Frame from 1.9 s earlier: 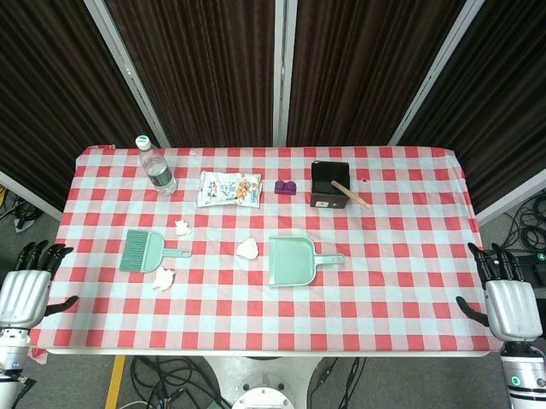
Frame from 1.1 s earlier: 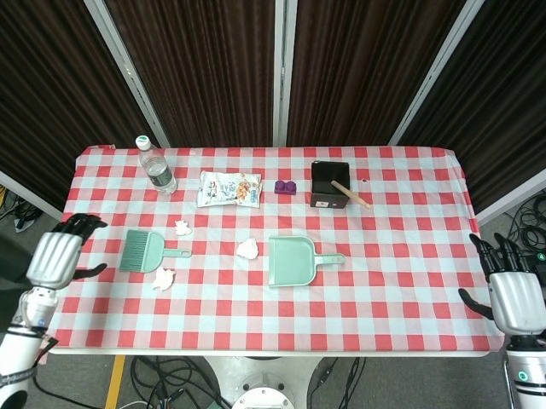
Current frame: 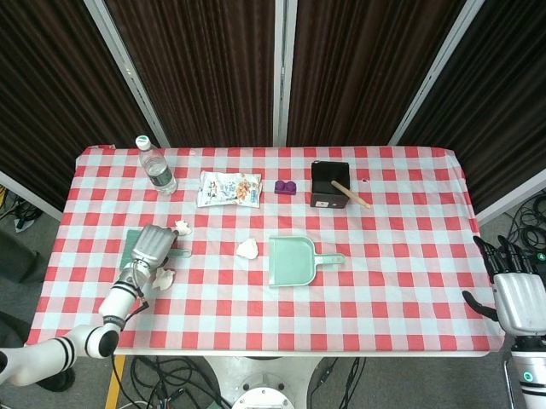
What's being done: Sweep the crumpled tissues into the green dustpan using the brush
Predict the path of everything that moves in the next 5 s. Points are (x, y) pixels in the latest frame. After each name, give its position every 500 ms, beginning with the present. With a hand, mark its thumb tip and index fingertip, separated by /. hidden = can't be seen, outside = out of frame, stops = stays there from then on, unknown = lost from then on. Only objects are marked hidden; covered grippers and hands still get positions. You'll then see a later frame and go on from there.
green hand brush: (151, 251) (151, 251) (151, 251) (154, 251) (149, 236) (139, 232) (135, 236) (135, 238) (137, 232) (151, 225) (186, 235)
green dustpan: (299, 261) (299, 261) (299, 261) (299, 261) (299, 261) (299, 261) (299, 261) (299, 261) (299, 257) (301, 251) (303, 249)
left robot hand: (166, 258)/(177, 233) (170, 258)/(180, 238) (174, 259)/(184, 240) (176, 259)/(186, 242) (169, 246)/(175, 230) (160, 239)/(163, 225) (157, 242)/(160, 229) (157, 244)/(159, 230) (157, 235)/(160, 222) (171, 224)/(174, 211) (205, 234)/(208, 221)
right robot hand: (463, 291)/(474, 236) (467, 292)/(479, 237) (467, 293)/(479, 238) (465, 294)/(476, 240) (437, 293)/(435, 250) (380, 282)/(369, 250) (343, 271)/(332, 246) (330, 266)/(321, 246) (328, 260)/(321, 245) (328, 254)/(322, 239) (330, 253)/(325, 238)

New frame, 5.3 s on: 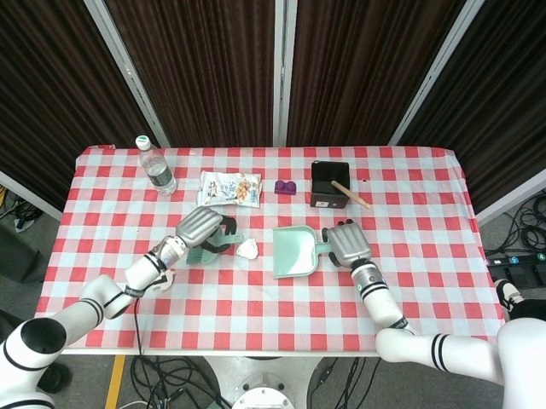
green hand brush: (210, 246) (210, 251) (170, 268) (173, 263) (201, 251) (229, 248) (255, 250) (270, 253) (269, 253) (232, 247) (186, 245)
green dustpan: (303, 251) (299, 252) (299, 253) (295, 252) (290, 249) (286, 247) (282, 247) (282, 250) (284, 254) stops
small crumpled white tissue: hidden hidden (221, 247) (221, 247) (225, 248) hidden hidden hidden hidden (269, 249) (269, 249)
crumpled white tissue: (163, 279) (163, 279) hidden hidden hidden hidden hidden hidden (263, 259) stops
crumpled white tissue: (247, 249) (247, 249) (247, 249) (247, 249) (247, 249) (256, 248) (271, 247) (282, 247) (286, 248) stops
left robot hand: (229, 245)/(233, 232) (227, 249)/(230, 234) (186, 259)/(184, 245) (188, 252)/(185, 239) (217, 241)/(215, 227) (246, 239)/(245, 225) (271, 241)/(272, 227) (285, 246)/(287, 231) (284, 246)/(285, 231) (248, 241)/(249, 227) (202, 247)/(205, 233)
right robot hand: (330, 254)/(325, 239) (328, 254)/(322, 239) (327, 253)/(321, 239) (324, 253)/(318, 238) (317, 250)/(311, 236) (313, 249)/(307, 236) (310, 251)/(305, 237) (309, 253)/(304, 239) (311, 259)/(302, 233) (323, 259)/(310, 222) (354, 261)/(339, 220)

